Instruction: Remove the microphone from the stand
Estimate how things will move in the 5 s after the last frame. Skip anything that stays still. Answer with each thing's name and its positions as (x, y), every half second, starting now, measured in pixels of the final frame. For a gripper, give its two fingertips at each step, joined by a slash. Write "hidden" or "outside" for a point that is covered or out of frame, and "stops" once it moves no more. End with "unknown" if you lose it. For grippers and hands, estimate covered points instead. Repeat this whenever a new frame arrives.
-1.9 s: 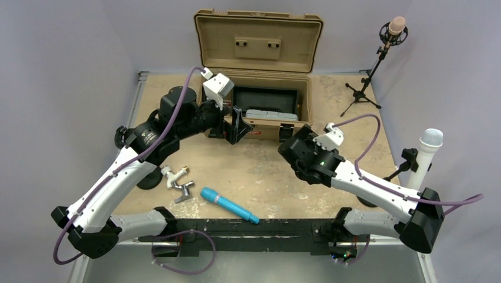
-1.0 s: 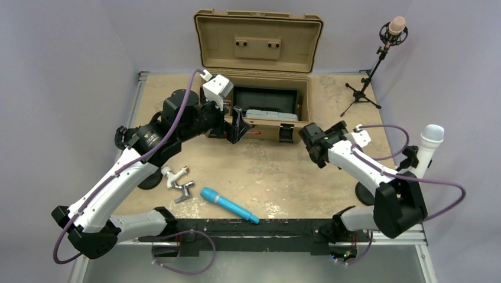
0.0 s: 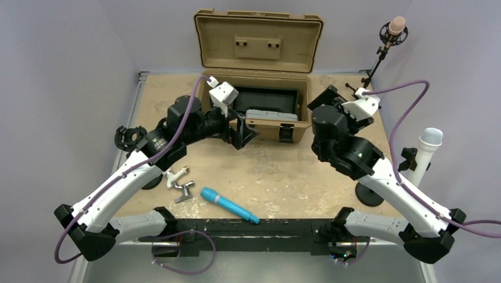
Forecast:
robot's left gripper: (241, 116)/(259, 133) (298, 152)/(309, 173) (306, 149)/(318, 173) (284, 141)/(297, 167) (277, 138)/(291, 166) (275, 139)/(288, 167) (274, 138)/(288, 167) (272, 144)/(284, 173) (270, 147)/(280, 177) stops
robot's right gripper: (325, 93)/(349, 111) (331, 72)/(360, 85) (364, 78)/(394, 98) (360, 100)/(381, 122) (351, 129)/(364, 151) (358, 123)/(372, 147) (329, 99)/(353, 118) (386, 77)/(414, 101) (411, 91)/(441, 118) (410, 114)/(437, 141) (410, 123)/(437, 149)

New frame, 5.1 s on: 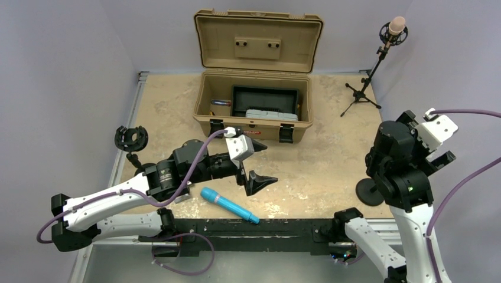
white microphone: hidden hidden (424, 160) (428, 158) (422, 150) hidden (321, 124) (303, 123) (287, 121) (281, 121) (278, 123)
black round-base microphone stand: (385, 179) (385, 179) (385, 179) (385, 177) (382, 172) (365, 160) (321, 158) (287, 160) (270, 159) (267, 162) (265, 163)
robot's left gripper: (267, 148)/(277, 178) (271, 151)/(280, 180) (271, 151)/(280, 181) (272, 155)/(280, 186) (270, 153)/(280, 184) (264, 144)/(277, 174) (251, 133)/(269, 159) (243, 124)/(265, 145) (253, 124)/(271, 146) (264, 130)/(277, 150) (269, 133)/(276, 144)
robot's right gripper: (415, 129)/(441, 155) (420, 129)/(446, 156) (415, 128)/(437, 151) (425, 138)/(437, 152) (426, 138)/(435, 147) (386, 117)/(399, 121) (330, 116)/(341, 112) (293, 120)/(302, 113) (279, 119)/(286, 110) (274, 120)/(281, 111) (270, 123)/(276, 114)

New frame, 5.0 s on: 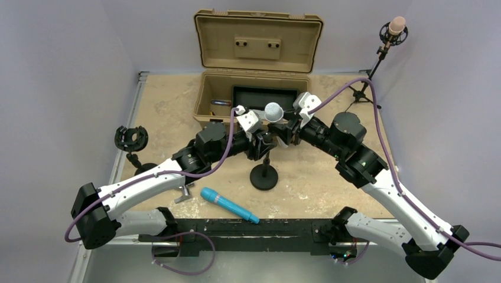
white microphone: (278, 123) (278, 120) (299, 115) (312, 133) (311, 142) (304, 150) (300, 152) (300, 154) (301, 158) stops
robot's left gripper: (269, 133)/(276, 144) (270, 136)/(274, 143) (270, 136)/(274, 144) (268, 137)/(273, 145) (267, 138)/(272, 147) (267, 138)/(272, 147) (262, 138)/(271, 151) (255, 130)/(266, 148) (257, 122)/(265, 134) (249, 124)/(258, 139) (239, 126)/(250, 143)
robot's right gripper: (270, 123)/(276, 114) (270, 118)/(277, 109) (302, 105)/(312, 100) (307, 114)/(316, 116) (318, 124)/(325, 128) (310, 140)/(314, 146) (307, 141)/(311, 146) (303, 140)/(310, 148) (299, 136)/(313, 145) (278, 144)/(292, 142) (277, 156)/(285, 145)

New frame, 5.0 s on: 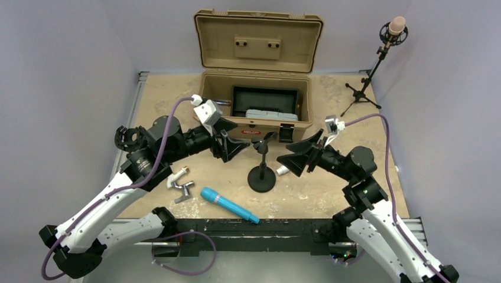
robot's left gripper: (238, 126)/(249, 142) (238, 128)/(252, 149) (231, 125)/(247, 145) (229, 124)/(246, 144) (230, 124)/(246, 144) (230, 124)/(246, 144) (231, 125)/(247, 145) (232, 126)/(248, 146) (234, 128)/(249, 148) (233, 131)/(248, 153) (228, 130)/(243, 153)
robot's right gripper: (277, 157)/(286, 146) (269, 148)/(276, 140) (261, 140)/(267, 136) (263, 144)/(266, 142) (262, 147)/(265, 146) (261, 152)/(266, 151) (259, 147)/(270, 146) (300, 121)/(315, 127) (333, 112)/(350, 132) (359, 84)/(376, 105) (357, 66)/(378, 78)

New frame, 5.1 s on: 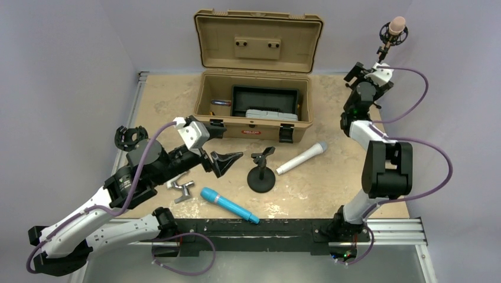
pink microphone: (393, 34) (393, 34) (393, 34) (396, 36) (398, 38) (389, 45) (373, 57) (378, 74) (379, 85) (361, 89) (351, 88)
black tripod stand with shock mount: (373, 73) (373, 73) (374, 73) (376, 73) (377, 75) (370, 84) (355, 98) (359, 112) (356, 122) (341, 129) (334, 131)
robot's right gripper: (360, 67)/(380, 79) (375, 64)/(392, 75) (380, 60)/(393, 68) (385, 64)/(388, 66) (386, 66)/(388, 67) (379, 73)/(381, 74) (362, 89)/(364, 90) (369, 104)/(371, 106) (370, 113)/(372, 114) (350, 119)/(352, 120) (340, 117)/(343, 118)

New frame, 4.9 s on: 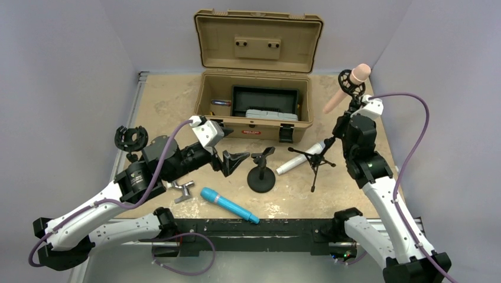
white microphone: (301, 158) (301, 158) (304, 157) (304, 157) (299, 159) (291, 152) stops
pink microphone: (348, 88) (376, 90) (402, 105) (409, 106) (381, 98) (374, 95) (365, 93) (363, 90) (373, 84) (367, 97) (366, 99)
black tripod stand with shock mount: (331, 131) (351, 128) (368, 137) (373, 137) (355, 135) (350, 131) (345, 130) (345, 128) (350, 124) stops
robot's left gripper: (234, 131)/(249, 153) (235, 131)/(250, 153) (234, 131)/(249, 153) (234, 131)/(249, 154) (234, 132)/(249, 154) (236, 132)/(251, 154) (240, 135)/(254, 158) (242, 137)/(255, 160) stops
robot's right gripper: (341, 118)/(343, 118) (360, 119)/(362, 121) (377, 130)/(378, 132) (385, 131)/(386, 133) (363, 127)/(365, 129) (355, 122)/(357, 123) (349, 122)/(352, 123) (342, 113)/(359, 124) (357, 99)/(375, 114) (352, 96)/(366, 104) (363, 92)/(375, 101)

